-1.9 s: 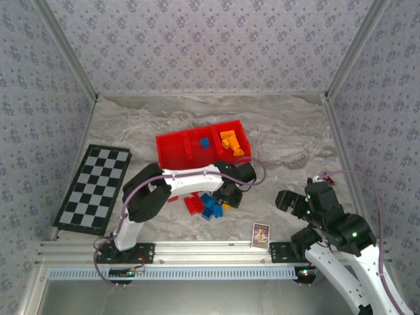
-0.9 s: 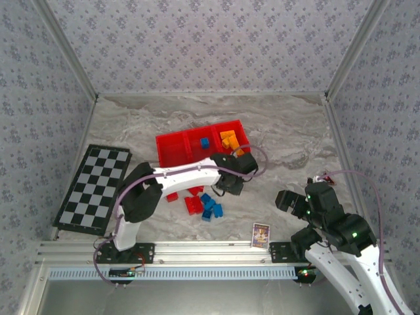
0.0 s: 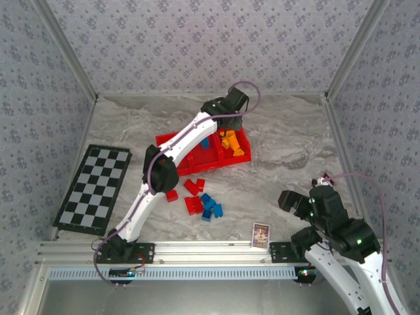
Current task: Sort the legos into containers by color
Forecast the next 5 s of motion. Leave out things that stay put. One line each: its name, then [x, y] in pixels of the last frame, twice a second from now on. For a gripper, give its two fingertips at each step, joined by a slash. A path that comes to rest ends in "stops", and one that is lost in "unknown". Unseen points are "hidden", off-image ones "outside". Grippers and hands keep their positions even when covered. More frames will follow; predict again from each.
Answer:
robot's left gripper: [227, 120]/[233, 122] [222, 120]/[237, 122] [212, 122]/[234, 128] [182, 158]/[206, 161] [163, 180]/[187, 179] [156, 192]/[177, 187] [162, 196]/[179, 193] [169, 194]/[178, 193] [168, 177]/[178, 176] [169, 149]/[179, 148] [170, 145]/[181, 144]

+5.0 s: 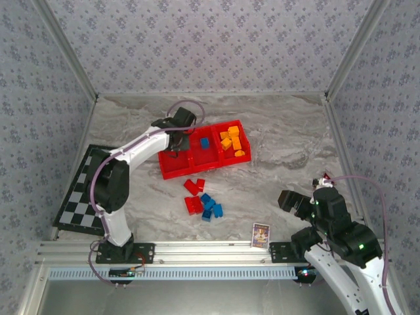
long red lego brick: [191, 187] [191, 187] [191, 187] hidden hidden hidden hidden hidden hidden [172, 152] hidden
robot's left gripper: [170, 145]/[181, 144] [168, 150]/[186, 149] [176, 172]/[198, 176] [181, 182]/[202, 190] [185, 183]/[201, 190] [186, 184]/[198, 190] [179, 173]/[192, 178] [161, 155]/[175, 156] [164, 144]/[178, 143] [158, 139]/[181, 137] [162, 155]/[185, 155]

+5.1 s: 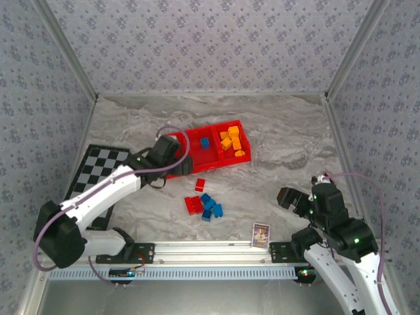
robot's left gripper: [163, 163]/[186, 163] [165, 195]/[186, 189] [172, 199]/[191, 195] [174, 199]/[187, 196] [156, 197]/[170, 192] [168, 203]/[191, 208] [179, 188]/[184, 214] [174, 200]/[172, 225] [179, 205]/[176, 226] [185, 204]/[183, 217] [186, 204]/[184, 215]

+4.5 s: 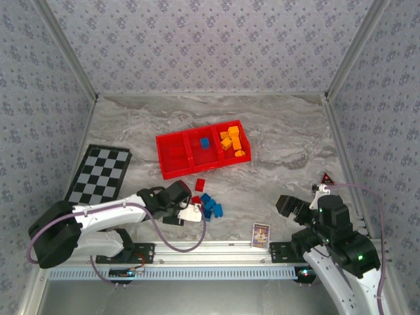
robot's left gripper: [184, 204]/[183, 217] [186, 204]/[184, 215] [189, 202]/[189, 207] [169, 161]/[172, 165] [159, 140]/[164, 142] [158, 148]/[163, 149] [153, 149]/[168, 148] [156, 151]/[173, 150] [169, 164]/[192, 169] [186, 181]/[207, 187] [192, 181]/[212, 188]

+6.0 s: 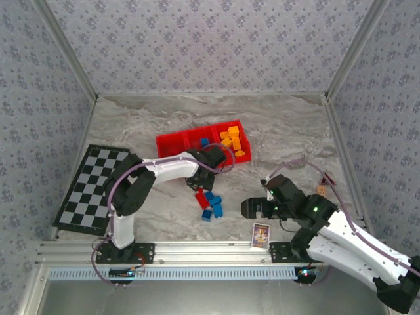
short red lego brick: [201, 186] hidden hidden hidden hidden [172, 161] hidden hidden hidden [171, 164] [171, 164]
robot's left gripper: [195, 183]/[206, 185] [192, 182]/[197, 183] [175, 155]/[182, 155] [164, 150]/[170, 150] [166, 142]/[175, 142] [159, 137]/[178, 137] [171, 165]/[194, 168] [180, 196]/[202, 194] [183, 202]/[200, 192] [189, 200]/[203, 189] [196, 197]/[206, 189]
robot's right gripper: [244, 208]/[265, 208] [244, 205]/[266, 205] [246, 201]/[268, 201] [242, 197]/[264, 196] [241, 197]/[264, 194] [239, 198]/[263, 195] [232, 198]/[256, 195] [230, 198]/[254, 195] [233, 201]/[256, 197] [235, 203]/[258, 199] [237, 204]/[260, 201]

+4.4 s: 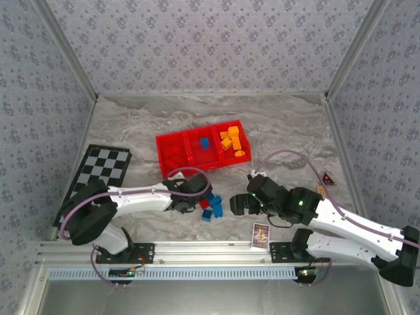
long red lego brick: [202, 200] [202, 200] [202, 199] hidden hidden hidden [179, 153] stops
robot's left gripper: [187, 201]/[202, 189] [194, 198]/[206, 189] [195, 193]/[201, 189] [186, 186]/[192, 183] [162, 156]/[168, 154] [163, 144]/[169, 141] [168, 144]/[184, 138] [159, 156]/[181, 150] [184, 190]/[206, 197] [195, 205]/[215, 216] [198, 211]/[212, 218]
robot's right gripper: [234, 203]/[257, 199] [236, 204]/[259, 200] [240, 206]/[262, 203] [240, 206]/[262, 203] [237, 206]/[261, 203] [237, 205]/[261, 201] [239, 205]/[263, 202] [241, 202]/[265, 202] [240, 197]/[264, 197] [246, 193]/[270, 195] [250, 195]/[274, 198]

